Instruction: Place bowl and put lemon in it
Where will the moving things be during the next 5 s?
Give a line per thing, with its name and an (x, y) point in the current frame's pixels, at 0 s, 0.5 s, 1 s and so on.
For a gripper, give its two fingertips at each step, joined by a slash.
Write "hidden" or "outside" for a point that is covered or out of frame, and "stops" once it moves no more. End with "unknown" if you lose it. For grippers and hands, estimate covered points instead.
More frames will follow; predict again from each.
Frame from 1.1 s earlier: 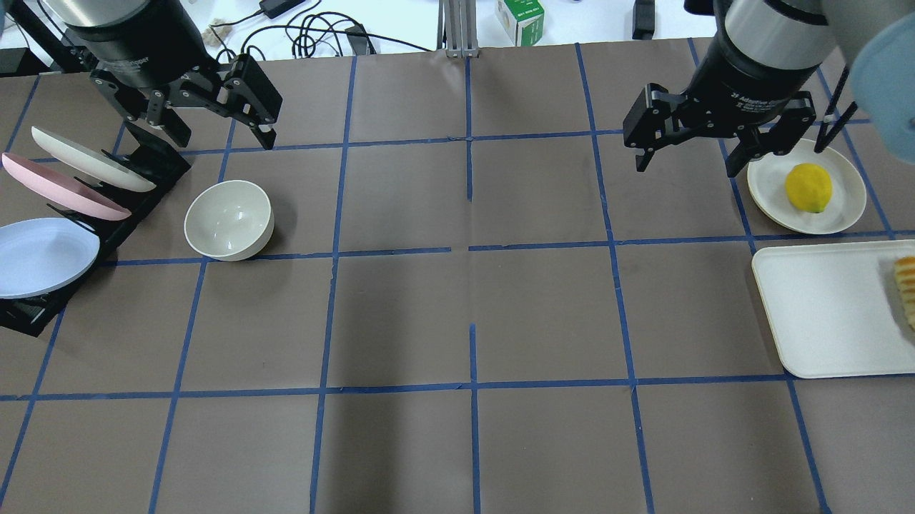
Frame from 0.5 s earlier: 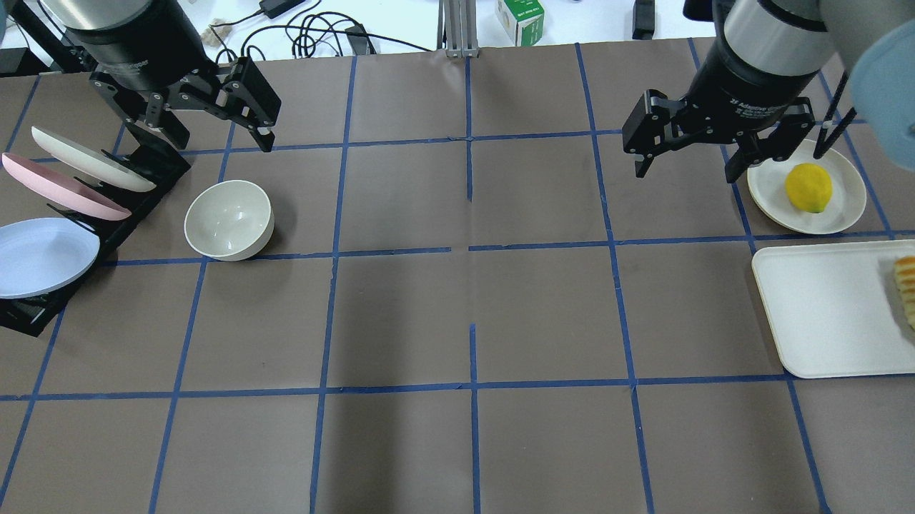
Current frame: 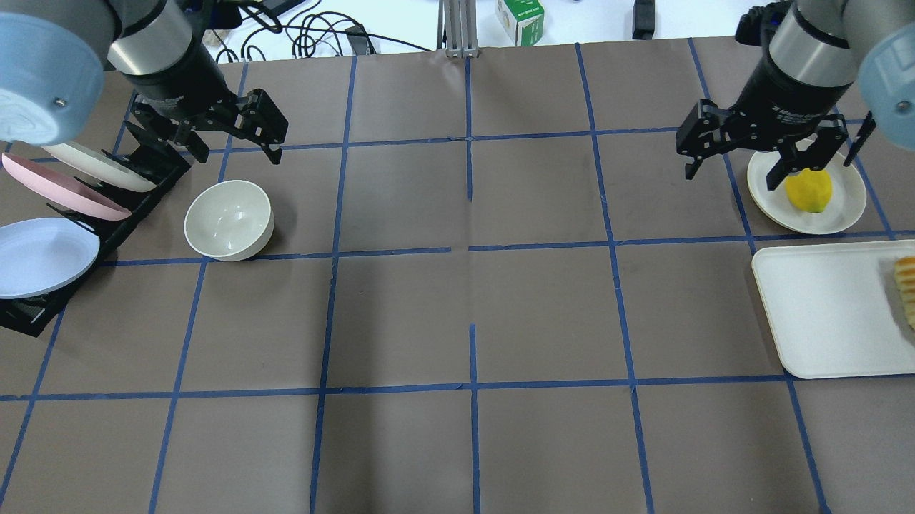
white bowl: (229, 220) (229, 220) (229, 220) (229, 220) (229, 220) (233, 220) (258, 218) (344, 209) (427, 203) (465, 221) (465, 221)
yellow lemon: (808, 187) (808, 187) (808, 187) (808, 187) (808, 187) (814, 187) (812, 185) (781, 176) (748, 167) (683, 167) (628, 162)
robot's left gripper: (209, 158)/(275, 158) (174, 193)/(230, 193) (158, 211)/(207, 212) (174, 222)/(219, 222) (188, 226)/(222, 225) (204, 227)/(205, 227) (213, 224)/(213, 224) (317, 214)/(317, 214) (402, 218)/(402, 218) (426, 229)/(427, 229) (353, 180)/(398, 167)
robot's right gripper: (691, 175)/(766, 185) (784, 163)/(849, 164) (802, 162)/(859, 156) (791, 175)/(844, 168) (790, 188)/(841, 180) (795, 196)/(829, 191) (796, 187)/(833, 185) (759, 173)/(798, 171) (705, 170)/(745, 167) (654, 171)/(694, 171) (606, 164)/(644, 166)

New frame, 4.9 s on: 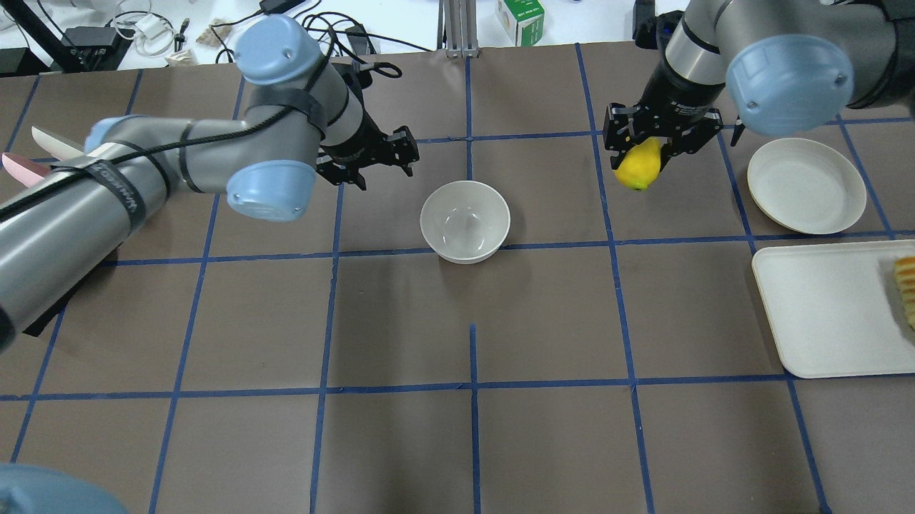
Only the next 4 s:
yellow lemon: (639, 163) (559, 159) (498, 183) (467, 209) (464, 229) stops
robot's left gripper: (368, 185)/(406, 173) (249, 164)/(307, 156) (194, 161)/(261, 157) (195, 165)/(267, 161) (206, 168)/(281, 169) (192, 162)/(271, 164) (178, 148)/(258, 149) (186, 146)/(265, 147) (191, 120)/(268, 119)
robot's right gripper: (615, 165)/(653, 167) (520, 162)/(558, 165) (460, 188)/(494, 191) (452, 207)/(485, 211) (450, 234)/(482, 237) (450, 242)/(483, 245) (442, 224)/(494, 229) (496, 172)/(554, 178) (615, 154)/(688, 160)

